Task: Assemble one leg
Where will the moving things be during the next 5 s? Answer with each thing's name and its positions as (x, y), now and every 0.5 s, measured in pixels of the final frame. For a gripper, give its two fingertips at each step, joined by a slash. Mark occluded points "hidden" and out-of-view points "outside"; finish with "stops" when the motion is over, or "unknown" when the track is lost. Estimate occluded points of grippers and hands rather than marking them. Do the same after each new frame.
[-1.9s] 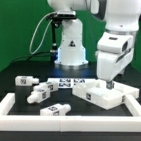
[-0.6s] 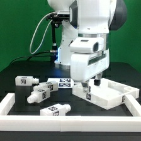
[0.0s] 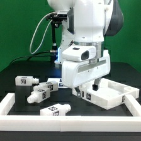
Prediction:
white square tabletop: (105, 93) (105, 93) (104, 92) (97, 86) (93, 86) (96, 89) (101, 95) (101, 97) (104, 106) (105, 107) (105, 108)
gripper: (82, 97)/(94, 91) (84, 101)/(96, 95) (89, 98)/(91, 97) (79, 91)/(80, 91) (68, 89)/(70, 89) (70, 90)/(72, 90) (74, 94)/(75, 94) (74, 95)/(75, 95) (75, 106)/(76, 106) (74, 107)/(76, 107) (75, 109)/(76, 109)

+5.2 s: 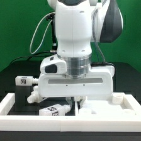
white threaded table leg: (40, 95) (40, 95) (40, 95) (40, 95) (40, 95) (40, 95) (40, 95) (40, 95) (40, 95) (40, 95) (44, 91)
gripper: (75, 109)/(76, 109) (70, 103)/(81, 103) (65, 90)/(87, 90) (62, 91)/(84, 89) (50, 86)/(68, 81) (51, 88)/(62, 80) (46, 88)/(46, 79) (44, 89)/(35, 81) (45, 97)/(33, 88) (46, 103)/(35, 93) (42, 100)/(37, 96)

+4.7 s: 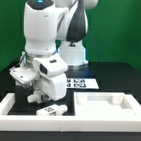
white threaded table leg: (40, 95) (47, 89) (54, 83) (60, 81) (66, 79) (73, 80) (85, 83) (90, 85) stops
gripper: (44, 101)/(36, 95) (43, 97)/(38, 93) (55, 86)/(54, 82) (56, 86)/(58, 82) (63, 80)/(70, 78) (63, 81)/(71, 80) (84, 86)/(92, 86) (84, 86)/(94, 86) (81, 83)/(99, 81) (81, 83)/(99, 82) (80, 86)/(98, 84)

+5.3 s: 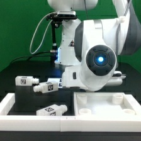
white threaded table leg: (89, 86) (92, 85) (100, 75) (102, 75) (109, 77) (117, 80) (123, 84) (129, 91) (133, 95) (131, 94) (129, 94)
gripper: (81, 86)/(98, 85) (85, 87)/(97, 86) (95, 75)/(103, 75) (97, 75)/(106, 74) (109, 74)/(119, 73) (107, 76)/(117, 76) (119, 80)/(130, 79) (124, 85)/(134, 84) (127, 89)/(138, 88) (126, 86)/(137, 85) (123, 88)/(133, 87)

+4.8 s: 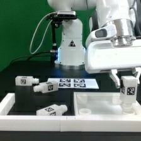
white threaded table leg: (128, 93) (130, 96) (129, 98) (128, 99) (128, 99) (128, 99) (129, 99) stops
gripper: (123, 87)/(133, 86) (125, 89)/(136, 88) (124, 92)/(134, 91) (123, 93)/(135, 92) (117, 89)/outside (118, 93)/outside (122, 93)/(139, 91) (123, 93)/(135, 93) (124, 93)/(134, 95) (125, 93)/(130, 95) (121, 91)/outside

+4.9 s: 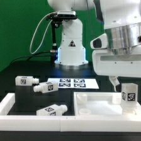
gripper: (122, 92)/outside (118, 94)/outside (123, 95)/(139, 93) (123, 96)/(135, 96) (123, 95)/(129, 98) (124, 94)/(129, 98) (119, 94)/outside (121, 94)/outside (126, 93)/(138, 94) (128, 93)/(134, 96) (125, 93)/(136, 96)

